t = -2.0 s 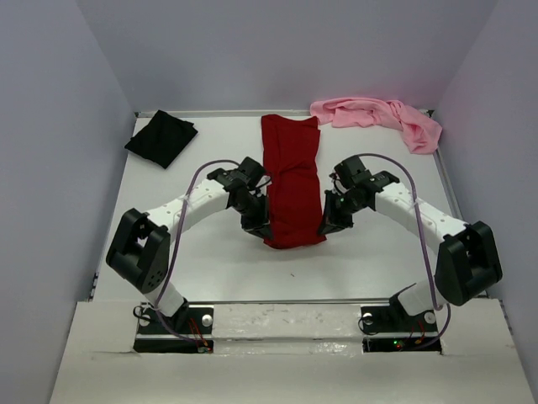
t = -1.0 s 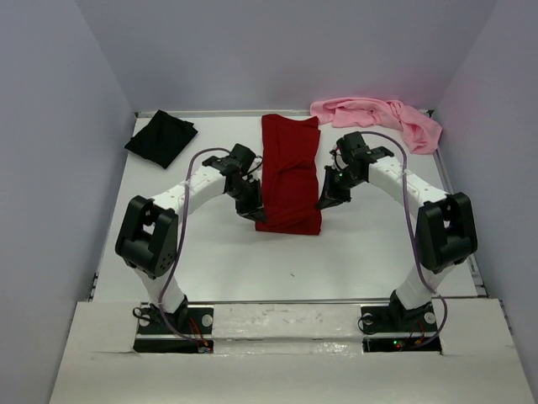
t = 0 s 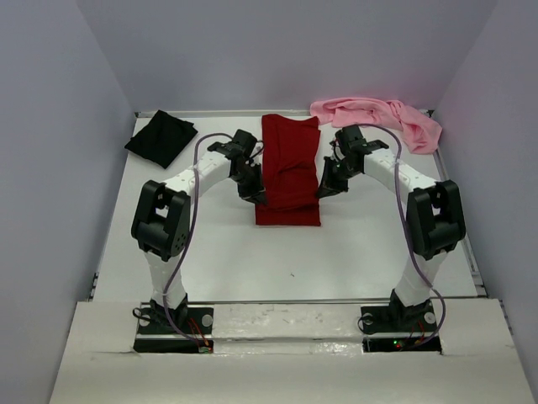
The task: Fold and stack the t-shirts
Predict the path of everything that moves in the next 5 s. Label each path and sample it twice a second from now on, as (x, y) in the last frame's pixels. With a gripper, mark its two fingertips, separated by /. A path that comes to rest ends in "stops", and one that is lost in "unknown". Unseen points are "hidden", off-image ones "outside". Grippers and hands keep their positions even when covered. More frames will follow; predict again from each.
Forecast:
robot's left gripper: (265, 204)/(265, 204) (266, 207)/(266, 207) (267, 209)/(267, 209) (266, 210)/(266, 210) (265, 211)/(267, 211) (265, 211)/(267, 211) (265, 211)/(266, 211) (268, 204)/(269, 204) (260, 197)/(280, 192) (258, 198)/(281, 192) (269, 192)/(269, 192)
robot's right gripper: (319, 196)/(319, 196) (318, 193)/(318, 193) (319, 191)/(319, 191) (318, 191)/(328, 194) (321, 202)/(321, 202) (311, 211)/(311, 211) (306, 219)/(306, 219) stops

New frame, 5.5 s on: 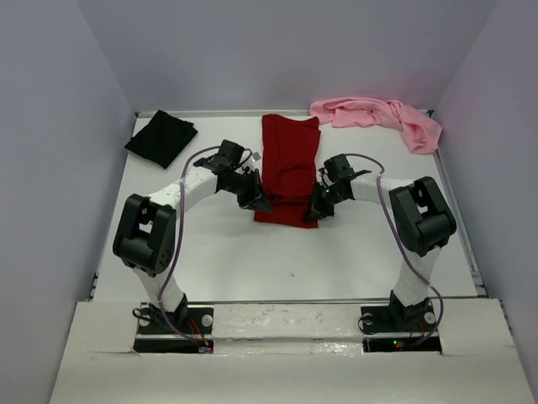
robot's left gripper: (273, 210)/(273, 210) (280, 209)/(280, 209) (289, 209)/(289, 209) (283, 209)/(283, 209) (283, 191)/(283, 191) (291, 183)/(291, 183) (286, 160)/(286, 160) (283, 220)/(283, 220) (284, 211)/(284, 211) (283, 216)/(283, 216) (286, 216)/(286, 216)

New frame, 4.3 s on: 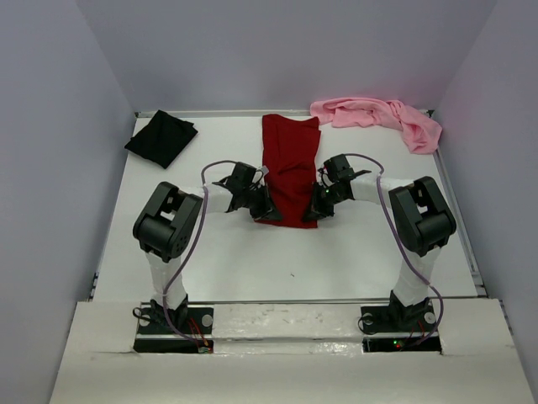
robot's left gripper: (282, 218)/(282, 218) (286, 216)/(286, 216) (286, 216)/(286, 216) (284, 216)/(284, 216) (284, 217)/(284, 217) (284, 217)/(284, 217) (283, 217)/(283, 217) (283, 217)/(283, 217) (283, 217)/(283, 217) (282, 217)/(282, 217) (272, 213)/(291, 208)
robot's right gripper: (304, 220)/(304, 220) (305, 219)/(306, 219) (305, 188)/(318, 192) (301, 188)/(313, 191) (302, 180)/(313, 183) (310, 185)/(310, 185) (312, 184)/(312, 184) (311, 179)/(311, 179) (308, 177)/(319, 180) (317, 174)/(330, 176) (316, 184)/(327, 187)

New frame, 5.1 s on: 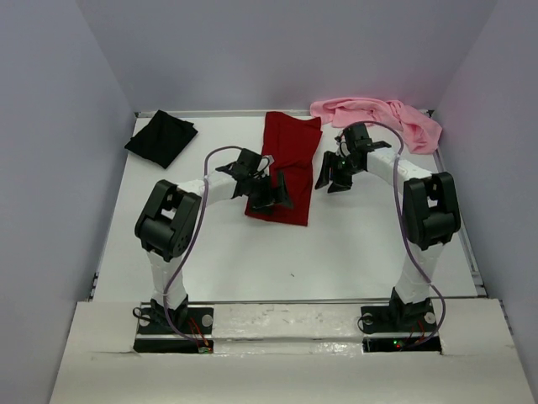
red t-shirt: (286, 169) (283, 169) (283, 169) (283, 169) (283, 169) (283, 169) (283, 169) (283, 169) (284, 169) (288, 177) (292, 190)
robot's left gripper: (271, 212)/(291, 207) (269, 198)/(290, 194) (241, 220)/(263, 214) (231, 214)/(252, 208) (235, 209)/(255, 203) (240, 205)/(258, 199) (241, 206)/(258, 201) (242, 213)/(254, 209) (251, 214)/(252, 214) (254, 220)/(254, 220) (266, 247)/(266, 247)
robot's right gripper: (316, 188)/(328, 191) (315, 204)/(326, 208) (313, 218)/(323, 225) (308, 216)/(319, 223) (295, 217)/(306, 223) (292, 217)/(302, 222) (293, 216)/(303, 221) (295, 216)/(303, 220) (299, 220)/(299, 220) (308, 227)/(308, 227) (324, 243)/(324, 243)

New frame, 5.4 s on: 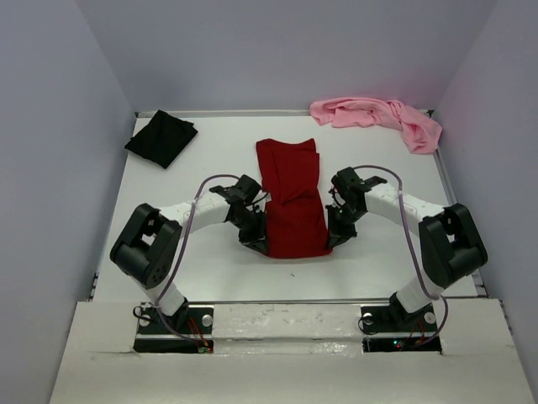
red t-shirt: (293, 200) (293, 200) (293, 190) (292, 186) (291, 181) (291, 178) stops
robot's left gripper: (267, 252)/(267, 252) (265, 250)/(265, 250) (267, 226)/(267, 226) (262, 217)/(262, 217) (257, 203)/(259, 203) (257, 194)/(262, 193) (259, 183)/(262, 182) (256, 182)/(264, 179) (239, 208)/(255, 202) (243, 201)/(255, 195) (245, 198)/(256, 189)
robot's right gripper: (330, 248)/(330, 248) (330, 244)/(330, 244) (330, 229)/(330, 229) (323, 205)/(323, 205) (320, 194)/(320, 194) (321, 188)/(321, 188) (315, 175)/(315, 175) stops

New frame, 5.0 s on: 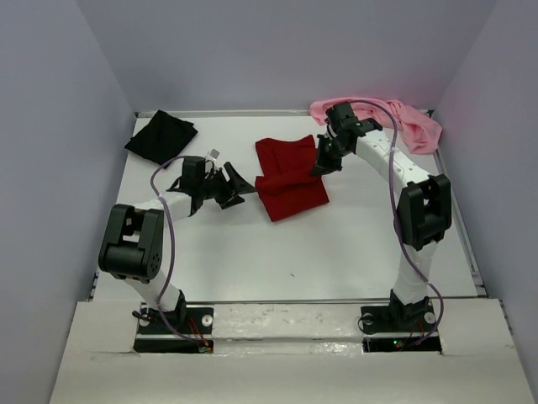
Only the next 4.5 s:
red t-shirt: (291, 176) (291, 176) (291, 176) (291, 176) (291, 176) (292, 176) (291, 174) (290, 170) (290, 164) (290, 159)
robot's left gripper: (245, 198)/(256, 189) (251, 191)/(259, 183) (252, 193)/(260, 185) (256, 191)/(262, 184) (261, 187)/(262, 186) (262, 186)/(262, 186) (262, 170)/(262, 170) (262, 163)/(262, 163) (266, 157)/(266, 157) (268, 158)/(268, 158)
robot's right gripper: (312, 175)/(312, 175) (312, 175)/(312, 175) (312, 175)/(312, 175) (312, 176)/(312, 176) (313, 175)/(313, 175) (314, 176)/(314, 176) (319, 174)/(319, 174) (319, 164)/(319, 164) (319, 155)/(319, 155) (309, 144)/(309, 144)

